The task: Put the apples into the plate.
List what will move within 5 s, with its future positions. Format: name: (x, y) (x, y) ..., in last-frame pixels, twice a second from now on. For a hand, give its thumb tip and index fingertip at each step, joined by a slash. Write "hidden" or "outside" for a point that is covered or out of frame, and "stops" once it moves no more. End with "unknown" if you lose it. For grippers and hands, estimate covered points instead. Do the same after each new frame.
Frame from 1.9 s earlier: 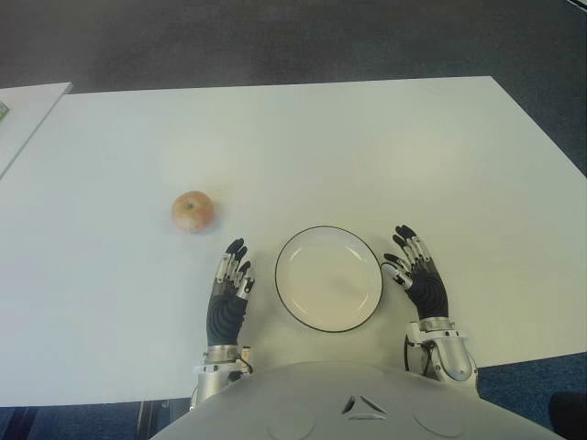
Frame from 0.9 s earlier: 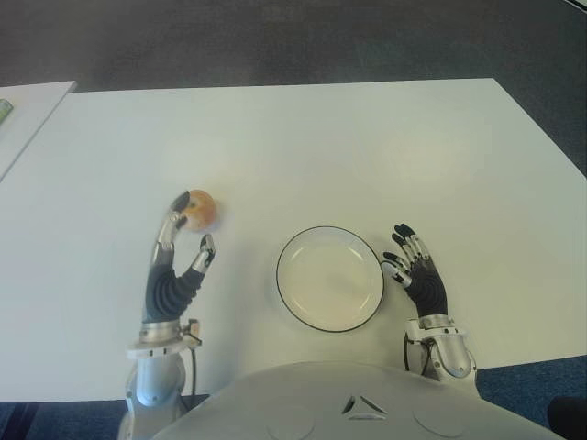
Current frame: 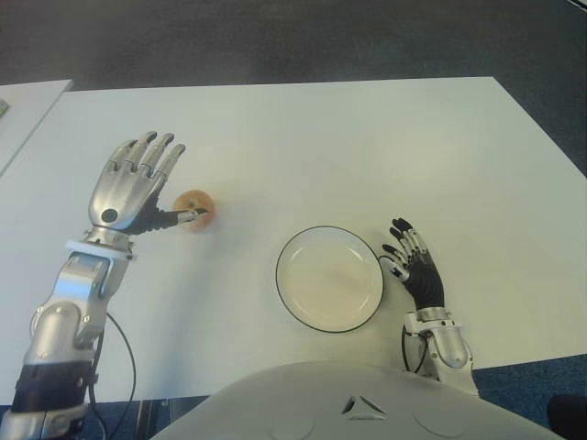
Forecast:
red-yellow apple: (193, 212) (193, 212) (194, 206) (195, 201) (194, 198) (194, 196) (204, 198) (240, 183) (250, 138) (297, 175) (332, 219)
left robot hand: (207, 212)/(184, 146) (214, 215)/(199, 165) (215, 220)/(200, 172) (218, 217)/(203, 172) (216, 214)/(199, 175) (215, 212)/(198, 175) (225, 214)/(209, 177) (261, 204)/(248, 160) (276, 172)/(262, 104) (318, 217)/(317, 138) (344, 268)/(359, 187)
right robot hand: (380, 258)/(399, 218) (383, 258)/(402, 219) (386, 261)/(406, 220) (389, 262)/(409, 222) (390, 265)/(410, 223) (394, 265)/(412, 222) (397, 262)/(415, 220) (401, 261)/(418, 218) stops

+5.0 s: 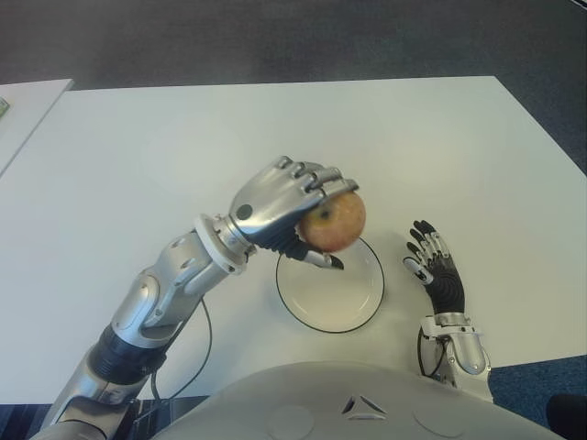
red-yellow apple: (332, 219) (349, 257) (336, 258) (324, 259) (316, 259) (318, 258) (318, 258) (321, 267) (320, 276) stops
left robot hand: (344, 268)/(359, 187) (354, 302)/(374, 230) (344, 298)/(358, 233) (335, 294)/(342, 235) (330, 291)/(333, 236) (332, 290)/(334, 235) (331, 290)/(334, 235) (334, 301)/(337, 243) (337, 304)/(341, 242) (341, 302)/(349, 229) (338, 297)/(346, 224)

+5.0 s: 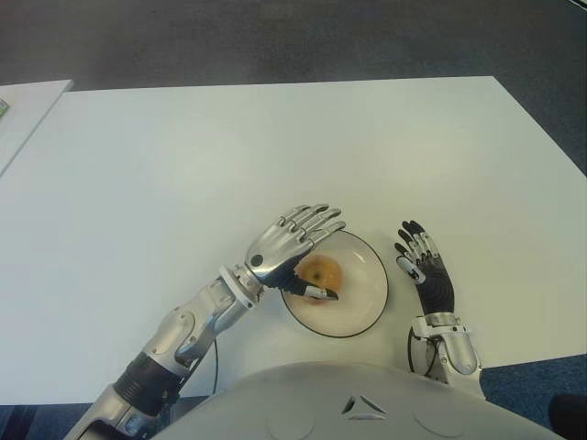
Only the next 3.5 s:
left robot hand: (338, 297)/(346, 224) (302, 255)/(288, 203) (266, 214)/(230, 182) (234, 246)/(214, 226) (241, 257)/(222, 233) (249, 261)/(235, 236) (255, 248)/(244, 222) (251, 248)/(245, 224)

